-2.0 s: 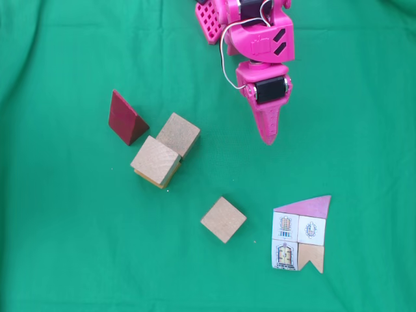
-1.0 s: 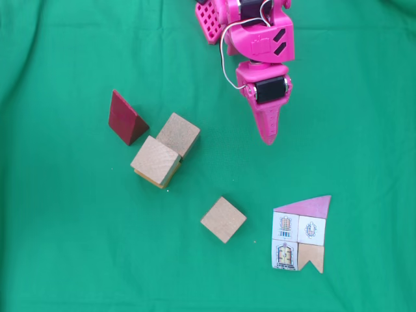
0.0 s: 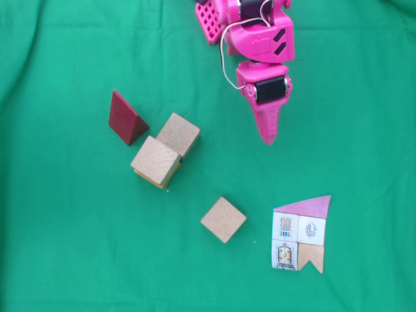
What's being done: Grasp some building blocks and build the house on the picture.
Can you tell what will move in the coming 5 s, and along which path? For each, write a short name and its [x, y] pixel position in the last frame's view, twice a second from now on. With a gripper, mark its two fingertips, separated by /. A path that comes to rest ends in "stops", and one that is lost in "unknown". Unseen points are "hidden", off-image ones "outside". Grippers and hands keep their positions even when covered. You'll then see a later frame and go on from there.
pink robot gripper: [270, 144]/[268, 140] [270, 144]/[268, 140] [259, 167]/[256, 162] [248, 189]/[244, 184] [236, 210]/[228, 204] [230, 225]/[220, 218] [227, 229]/[215, 223] [230, 228]/[212, 217] [238, 225]/[210, 209] [247, 222]/[209, 201] [247, 226]/[207, 203]

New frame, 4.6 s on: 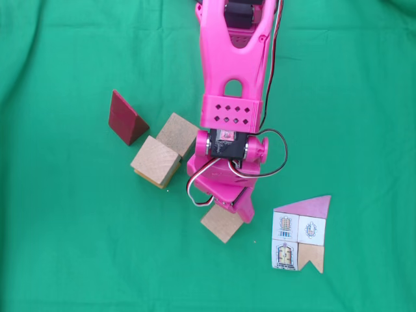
wooden cube: [223, 219] [223, 219] [223, 219] [221, 219] [218, 219] [217, 226] [221, 208] [225, 187] [222, 177] [204, 175] [204, 175]
pink robot gripper: [248, 222]/[209, 199] [246, 227]/[206, 204] [244, 232]/[204, 209] [241, 234]/[203, 211] [238, 233]/[202, 211] [239, 240]/[201, 218] [243, 222]/[205, 200] [248, 201]/[208, 179] [246, 190]/[206, 169] [227, 189]/[188, 166] [228, 187]/[188, 165]

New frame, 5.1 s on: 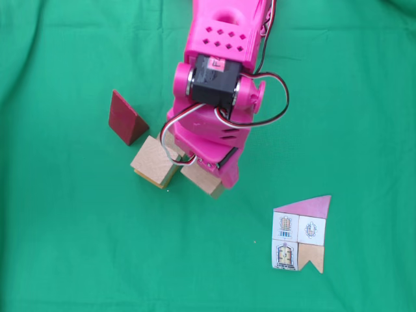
wooden cube: [205, 175] [205, 174] [205, 173] [206, 173] [206, 174] [209, 160] [213, 142] [191, 127] [176, 123] [174, 122] [164, 138]
pink robot gripper: [229, 187]/[189, 165] [229, 184]/[188, 163] [230, 182]/[187, 162] [231, 182]/[188, 162] [231, 182]/[188, 162] [234, 166]/[190, 150] [238, 146]/[192, 134] [216, 135]/[174, 116] [199, 131]/[160, 111] [196, 132]/[158, 111] [188, 146]/[147, 124]

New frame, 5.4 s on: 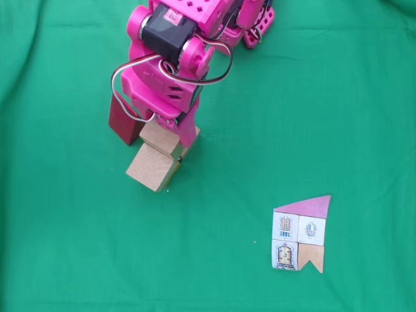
wooden cube: [163, 138] [163, 138] [164, 138] [164, 138] [164, 138] [164, 138] [164, 138] [164, 138] [164, 138] [168, 135] [173, 129]
pink robot gripper: [187, 147]/[147, 125] [187, 147]/[147, 126] [188, 148]/[148, 126] [188, 148]/[148, 126] [188, 148]/[148, 126] [188, 148]/[148, 126] [188, 148]/[148, 126] [188, 148]/[148, 126] [188, 148]/[148, 126] [191, 145]/[152, 123] [195, 140]/[157, 118]

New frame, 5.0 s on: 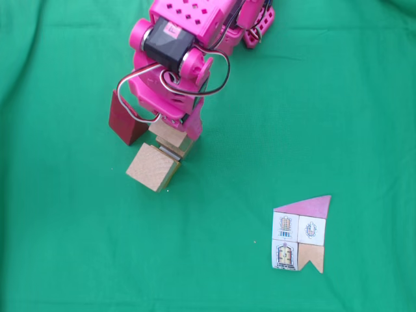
wooden cube: [173, 129] [173, 129] [183, 127] stops
red triangular roof block: [127, 120] [127, 120] [127, 120] [127, 120] [127, 120] [127, 120] [127, 120] [127, 120] [127, 120] [127, 120] [138, 112]
pink robot gripper: [195, 140]/[157, 118] [195, 140]/[157, 118] [201, 142]/[158, 118] [201, 143]/[158, 118] [200, 143]/[156, 116] [175, 133]/[139, 102] [142, 125]/[119, 92] [130, 126]/[111, 92] [133, 133]/[114, 99] [137, 140]/[118, 106] [144, 137]/[123, 104]

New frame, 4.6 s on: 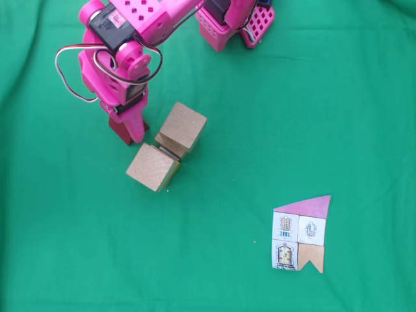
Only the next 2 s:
red triangular roof block: [127, 120] [141, 110] [155, 100] [165, 94] [166, 94]
pink robot gripper: [138, 142]/[118, 107] [145, 136]/[125, 103] [152, 130]/[131, 99] [158, 124]/[136, 95] [162, 120]/[139, 92]

